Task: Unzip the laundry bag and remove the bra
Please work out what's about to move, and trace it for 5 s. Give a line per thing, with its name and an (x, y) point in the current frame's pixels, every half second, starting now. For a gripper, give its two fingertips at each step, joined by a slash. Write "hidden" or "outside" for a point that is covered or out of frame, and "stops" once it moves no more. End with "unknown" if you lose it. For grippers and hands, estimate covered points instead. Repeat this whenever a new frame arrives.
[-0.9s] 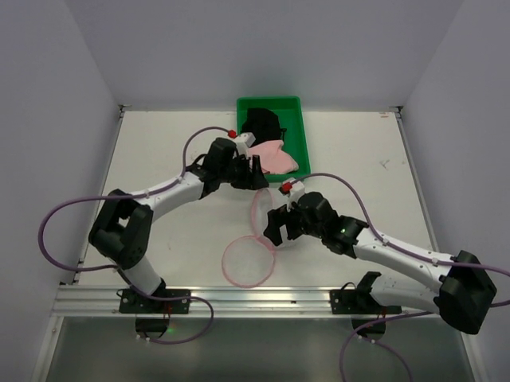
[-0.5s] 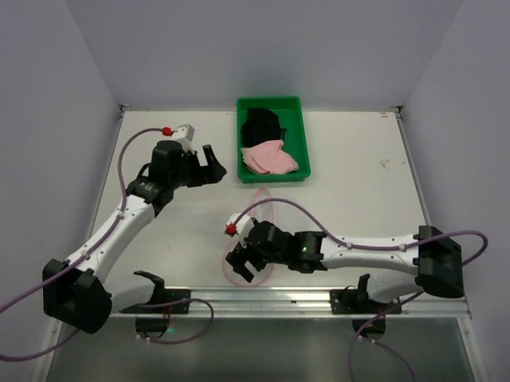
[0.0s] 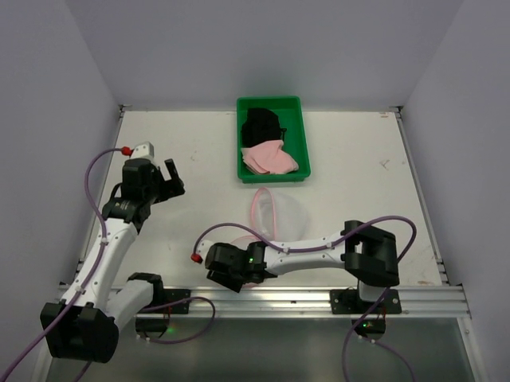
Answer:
white mesh laundry bag with pink trim: (265, 236) (265, 236) (260, 235) (254, 234) (251, 234) (249, 234) stops
robot's left gripper: (155, 191)/(182, 183) (151, 197)/(178, 188) (150, 196)/(177, 188) (151, 197)/(178, 189) (155, 197)/(181, 190) (163, 198)/(189, 192) (166, 197)/(191, 192) (166, 197)/(191, 192) (146, 184)/(174, 177) (95, 173)/(130, 162) (86, 184)/(122, 173)
robot's right gripper: (230, 283)/(236, 269) (228, 282)/(230, 275) (227, 276)/(227, 276) (232, 219)/(232, 219) (266, 235)/(266, 235) (269, 227)/(269, 227) (261, 222)/(266, 219) (263, 194)/(281, 185) (352, 161)/(383, 164) (405, 187)/(441, 191) (406, 196)/(442, 198)

